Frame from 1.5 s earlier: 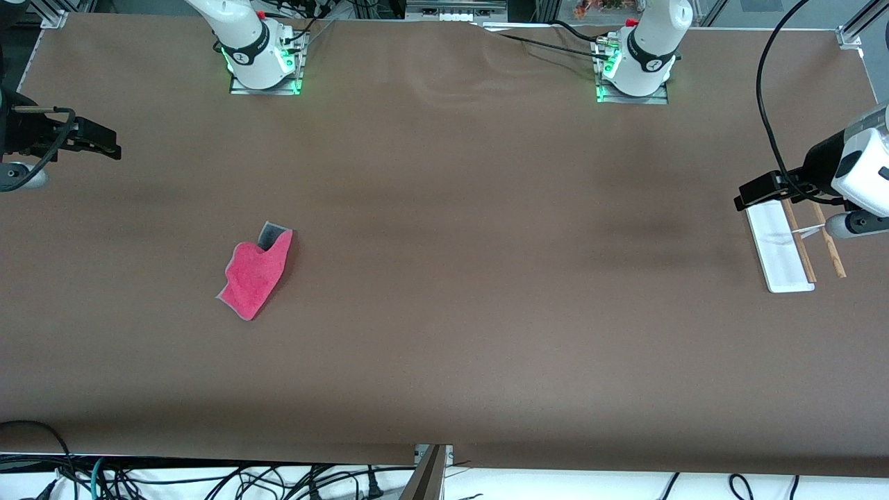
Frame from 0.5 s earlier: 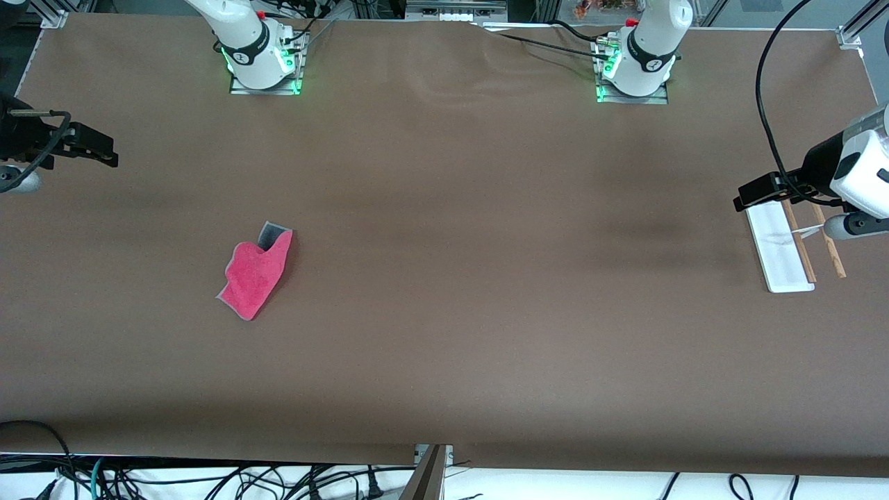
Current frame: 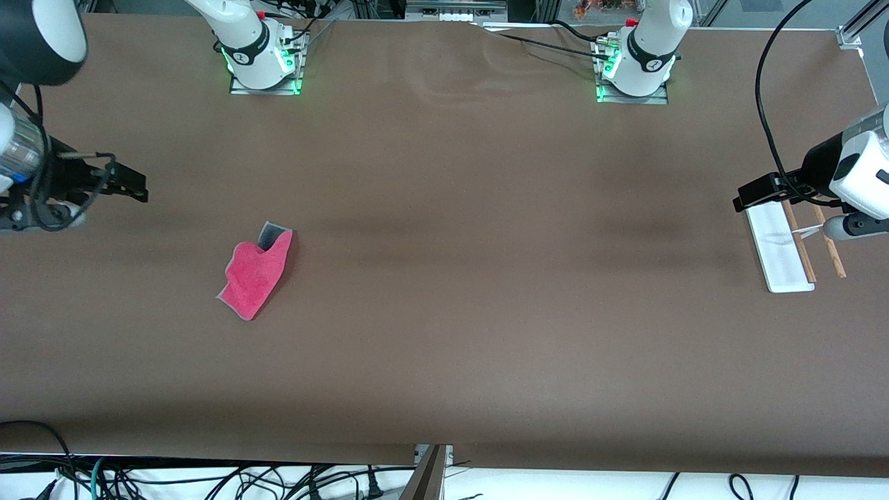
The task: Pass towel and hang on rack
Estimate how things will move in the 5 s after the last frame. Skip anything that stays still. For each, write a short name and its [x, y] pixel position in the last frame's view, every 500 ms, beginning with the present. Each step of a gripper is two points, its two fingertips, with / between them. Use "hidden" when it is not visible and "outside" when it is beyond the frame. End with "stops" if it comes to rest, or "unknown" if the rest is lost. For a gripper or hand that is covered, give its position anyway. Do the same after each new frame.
pink towel: [257, 272] [257, 272] [257, 272] [257, 273] [256, 274] [256, 275] [295, 262] [353, 242] [409, 227] [443, 218] [449, 216]
robot's left gripper: [736, 205]/[786, 198] [736, 205]/[786, 198] [736, 205]/[785, 198] [736, 205]/[785, 198] [735, 206]/[784, 199] [735, 206]/[784, 199] [735, 206]/[784, 199] [735, 206]/[784, 199] [734, 206]/[783, 200] [684, 201]/[724, 208] [638, 208]/[657, 228]
robot's right gripper: [88, 201]/[143, 197] [154, 250]/[200, 245] [205, 253]/[244, 249] [220, 247]/[256, 244] [233, 250]/[252, 250] [238, 260]/[239, 260] [238, 251]/[239, 251] [324, 221]/[326, 221] [407, 188]/[407, 188] [454, 175]/[455, 175] [458, 176]/[459, 176]

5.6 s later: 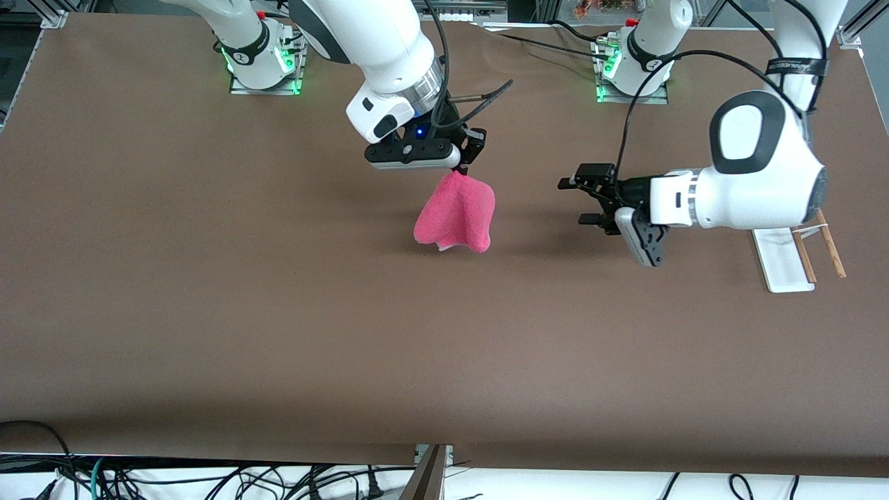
pink towel: [457, 212] [456, 212] [456, 211] [454, 211] [453, 211] [475, 224] [528, 252] [568, 261] [656, 252] [730, 235] [776, 223]
robot's left gripper: [562, 184]/[580, 216] [529, 178]/[542, 217] [478, 168]/[493, 210] [476, 185]/[487, 212] [481, 205]/[481, 206] [490, 220]/[491, 221] [501, 226]/[501, 227] [579, 234]/[579, 235] [673, 228]/[674, 229] [751, 207]/[751, 208] [808, 187]/[809, 187]
robot's right gripper: [462, 175]/[462, 175] [463, 174]/[464, 174] [465, 173]/[465, 173] [465, 173]/[465, 172] [465, 173]/[465, 172] [457, 173]/[473, 172] [425, 179]/[476, 176] [338, 243]/[390, 231] [177, 279]/[231, 265] [56, 213]/[117, 208] [25, 167]/[87, 167]

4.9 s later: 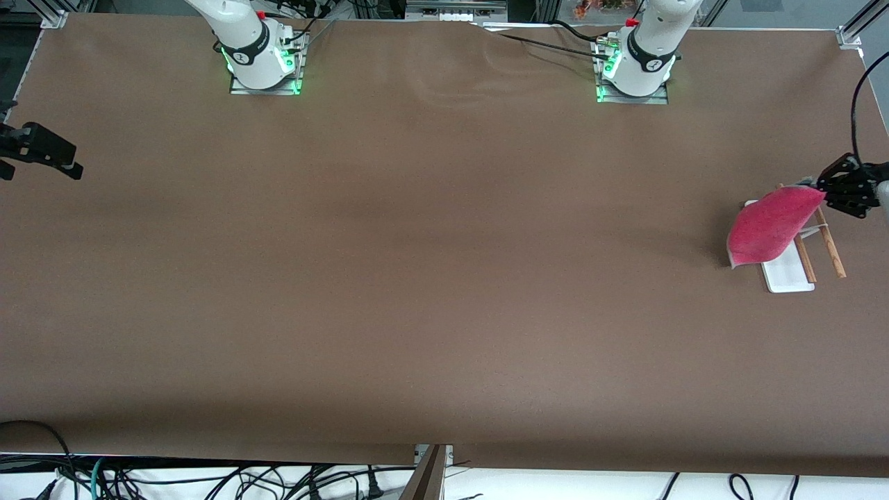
pink towel: [772, 225] [786, 218] [783, 218] [792, 224] [799, 222] [804, 219] [802, 220] [793, 222] stops
robot's left gripper: [797, 190]/[797, 191] [813, 184]/[813, 185] [810, 186]/[810, 187] [830, 191]/[831, 192] [849, 200]/[850, 200] [856, 202]/[856, 202] [852, 201]/[854, 209] [874, 191]/[888, 222] outside [865, 205]/outside [806, 206]/[843, 231]
robot's right gripper: [15, 173]/[78, 173] [34, 163]/[94, 163] [39, 164]/[99, 163] stops

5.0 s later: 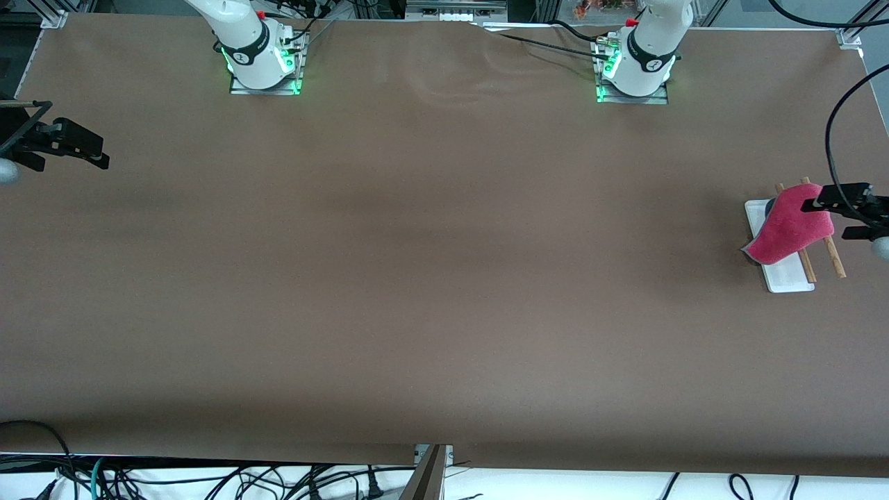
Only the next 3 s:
robot's left gripper: [804, 207]/[842, 231] [762, 189]/[810, 204] [734, 180]/[786, 183] [742, 185]/[793, 185] [736, 187]/[785, 186] stops

